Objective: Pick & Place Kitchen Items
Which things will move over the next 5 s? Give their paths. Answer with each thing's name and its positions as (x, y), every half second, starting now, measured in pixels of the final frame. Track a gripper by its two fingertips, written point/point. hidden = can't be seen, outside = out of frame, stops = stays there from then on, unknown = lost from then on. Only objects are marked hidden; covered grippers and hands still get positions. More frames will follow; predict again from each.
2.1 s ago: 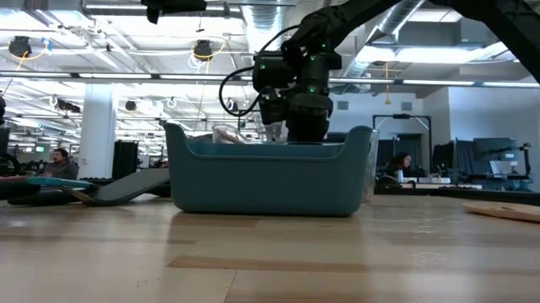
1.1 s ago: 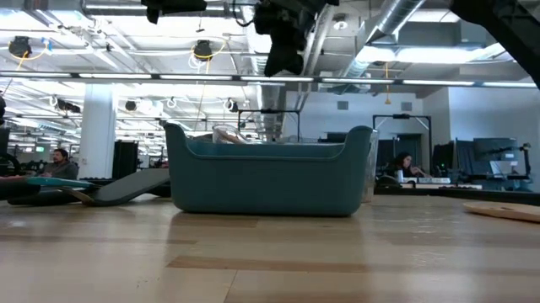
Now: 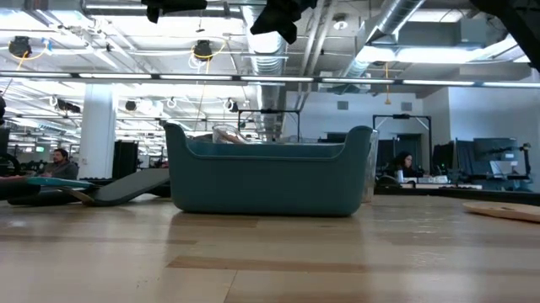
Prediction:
robot's right gripper: (252, 31)/(252, 31) (252, 31)/(252, 31) (251, 31)/(251, 31) (251, 30)/(251, 30) (272, 37)/(272, 37) outside (327, 21)/(327, 21) (353, 32)/(353, 32) (355, 31)/(355, 31) (387, 62)/(387, 62) (380, 78)/(380, 78)

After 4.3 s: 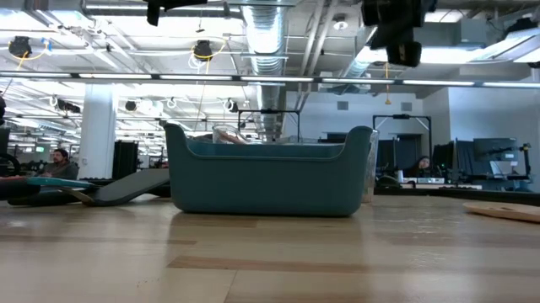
robot's left gripper: outside outside (199, 16)/(199, 16) (203, 3)/(203, 3) outside outside outside outside outside outside outside
robot's right gripper: (372, 50)/(372, 50) (397, 76)/(397, 76) (340, 65)/(340, 65) (302, 28)/(302, 28) (324, 16)/(324, 16) (326, 25)/(326, 25) (316, 44)/(316, 44) (313, 55)/(313, 55) (318, 40)/(318, 40) stops

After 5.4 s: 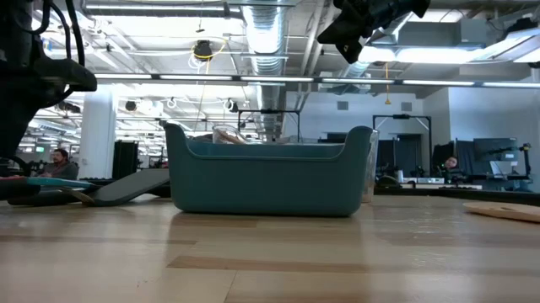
teal-handled knife: hidden hidden hidden hidden hidden (40, 167) (88, 122) (147, 66) (206, 35) (246, 72) (257, 98)
robot's left gripper: outside outside outside outside outside outside (26, 116)/(27, 116) (126, 41)/(127, 40) (201, 32)/(201, 31) (238, 68)/(239, 68) (234, 93)/(234, 92)
robot's right gripper: (318, 40)/(318, 40) (318, 40)/(318, 40) (318, 40)/(318, 40) (318, 40)/(318, 40) (318, 40)/(318, 40) (318, 40)/(318, 40) (318, 40)/(318, 40) (319, 41)/(319, 41) (325, 29)/(325, 29) (333, 14)/(333, 14) (335, 20)/(335, 20)

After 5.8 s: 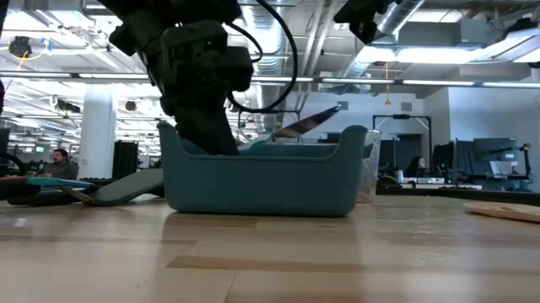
robot's left gripper: (235, 144)/(235, 143) (237, 151)/(238, 147) (242, 137)/(245, 131) (250, 37)/(250, 37) outside outside outside outside outside outside (121, 20)/(122, 20)
robot's right gripper: (335, 20)/(335, 20) (335, 20)/(335, 20) (339, 23)/(339, 23) (341, 25)/(341, 25) (358, 1)/(358, 1) outside outside outside outside outside outside

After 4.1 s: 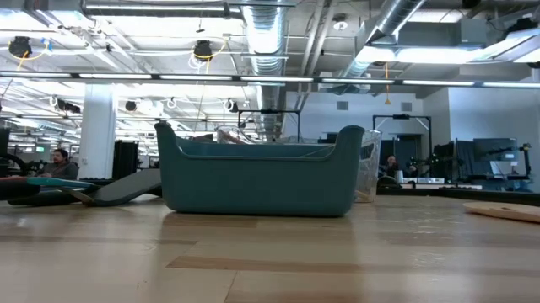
robot's left gripper: outside outside (112, 36)/(112, 36) (46, 77)/(47, 77) (37, 99)/(66, 103) (38, 146)/(80, 147) (92, 163)/(121, 160) (68, 156)/(100, 155) (80, 162)/(110, 161) (60, 159)/(93, 158) (71, 166)/(101, 165)

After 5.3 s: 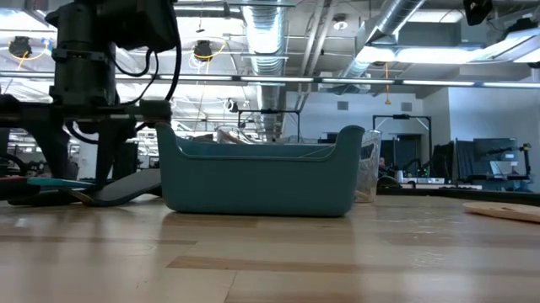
teal-handled serving spoon: (69, 184) (71, 183) (90, 194) (94, 193) (109, 152) (148, 92) (195, 52) (234, 51) (266, 55) (265, 84) (264, 112)
robot's left gripper: (64, 178)/(95, 176) (69, 186)/(99, 184) (79, 187)/(98, 186) (88, 186)/(90, 185) (119, 153)/(119, 153) (141, 89)/(141, 89) (217, 27)/(217, 27) (271, 28)/(271, 28) (271, 49)/(272, 49) (263, 102)/(264, 102) (256, 120)/(256, 120)
robot's right gripper: outside outside outside outside outside outside (432, 1)/(432, 1) (432, 2)/(432, 2) (432, 2)/(432, 2) (432, 2)/(432, 2) (433, 7)/(433, 7)

